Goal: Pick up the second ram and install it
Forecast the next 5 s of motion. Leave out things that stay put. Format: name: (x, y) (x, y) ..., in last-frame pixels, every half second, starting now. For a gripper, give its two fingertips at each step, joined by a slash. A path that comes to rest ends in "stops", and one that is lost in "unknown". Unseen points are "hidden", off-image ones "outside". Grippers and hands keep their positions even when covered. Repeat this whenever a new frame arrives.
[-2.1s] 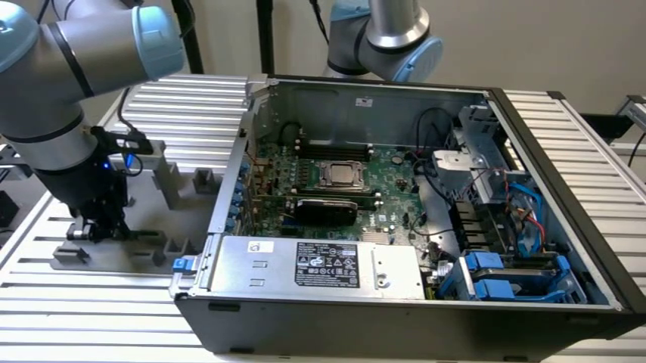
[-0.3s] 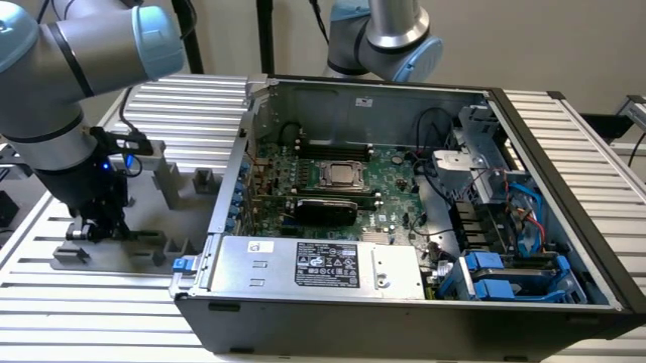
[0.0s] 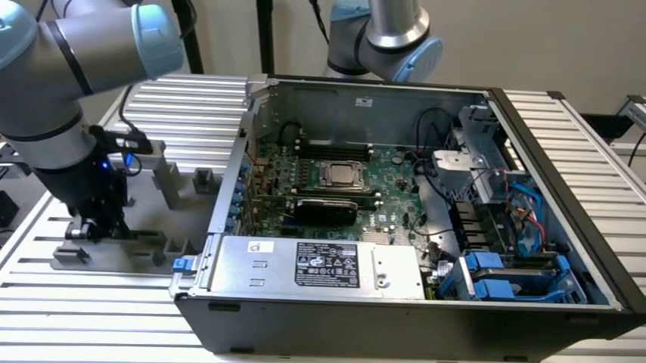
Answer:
green RAM stick: (115, 235) (112, 233) (110, 230) (107, 226) (104, 222) (101, 215) (98, 207) (94, 199) (90, 188) (86, 178) (90, 168)
gripper: (123, 235)/(122, 237) (122, 233)/(121, 235) (120, 230)/(119, 232) (118, 227)/(117, 229) (115, 222)/(114, 224) (111, 216)/(110, 218) (106, 208)/(104, 210) (101, 200)/(100, 202) (98, 190)/(97, 192) (95, 178)/(93, 180) (97, 167)/(96, 169)

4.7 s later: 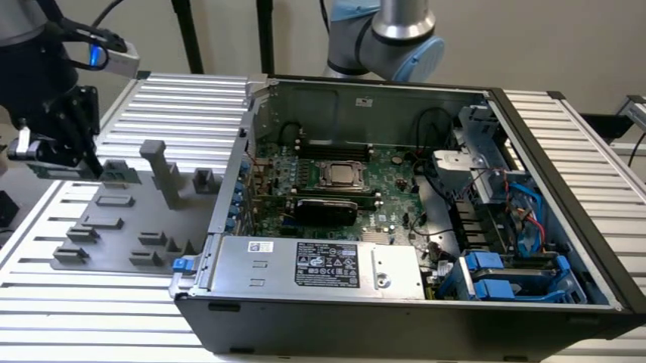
green RAM stick: (85, 173) (94, 165) (104, 157) (114, 149) (131, 142) (148, 136) (166, 130) (186, 128) (206, 125) (229, 125) (249, 124)
gripper: (95, 173)/(93, 176) (100, 164)/(99, 166) (111, 157)/(110, 159) (126, 149)/(125, 152) (142, 142)/(141, 145) (160, 136)/(159, 138) (178, 131)/(178, 134) (198, 128)/(197, 130) (218, 127)/(218, 129) (239, 126)/(238, 128) (259, 125)/(259, 128)

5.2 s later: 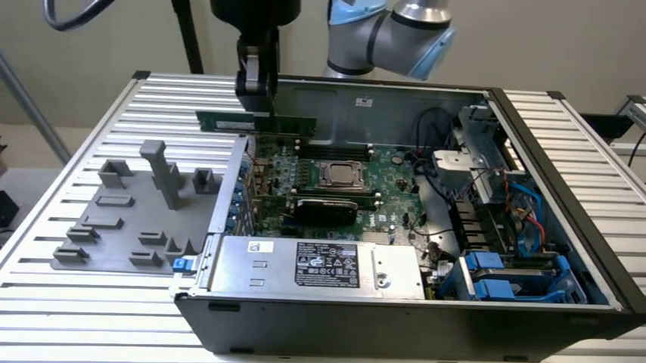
green RAM stick: (256, 124) (273, 122) (287, 120) (297, 116) (306, 114) (314, 112) (321, 113) (328, 116) (335, 120) (339, 123) (340, 124)
gripper: (267, 125)/(267, 127) (285, 123)/(285, 126) (297, 121)/(297, 123) (307, 118)/(307, 120) (315, 115)/(315, 117) (322, 113)/(322, 115) (329, 113)/(329, 115) (338, 117)/(338, 119) (344, 121)/(345, 123) stops

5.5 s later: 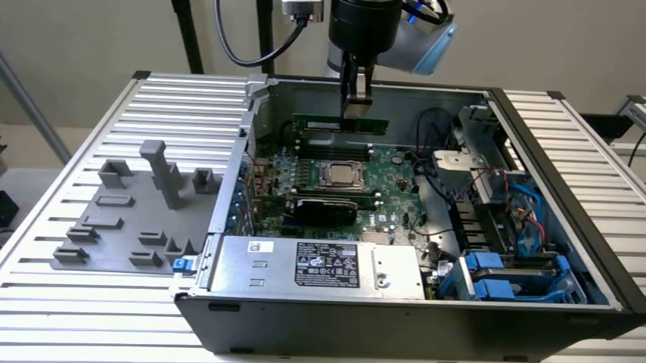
green RAM stick: (341, 125) (341, 125) (341, 127) (339, 131) (339, 136) (340, 140) (341, 144) (343, 149) (344, 154) (344, 158) (343, 162)
gripper: (347, 125)/(348, 127) (347, 125)/(348, 127) (347, 127)/(347, 129) (347, 132)/(347, 133) (346, 136)/(346, 138) (347, 141)/(347, 143) (348, 145)/(348, 147) (350, 150)/(350, 151) (351, 154)/(351, 156) (350, 158)/(351, 160) (350, 162)/(350, 164)

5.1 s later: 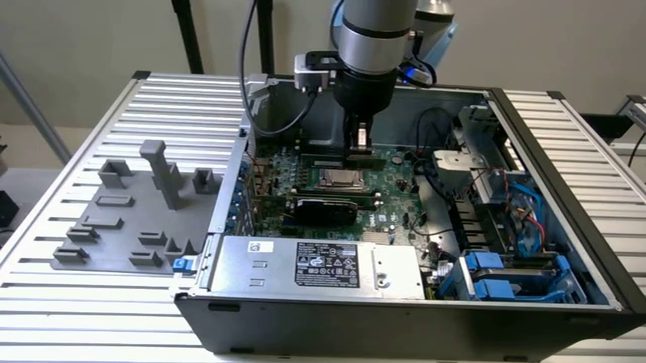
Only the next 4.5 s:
green RAM stick: (343, 162) (343, 166) (341, 170) (341, 174) (340, 178) (339, 182) stops
gripper: (350, 163)/(350, 165) (349, 167)/(349, 169) (348, 171)/(348, 173) (348, 175)/(348, 177) (347, 179)/(347, 180) (346, 181)/(346, 183) stops

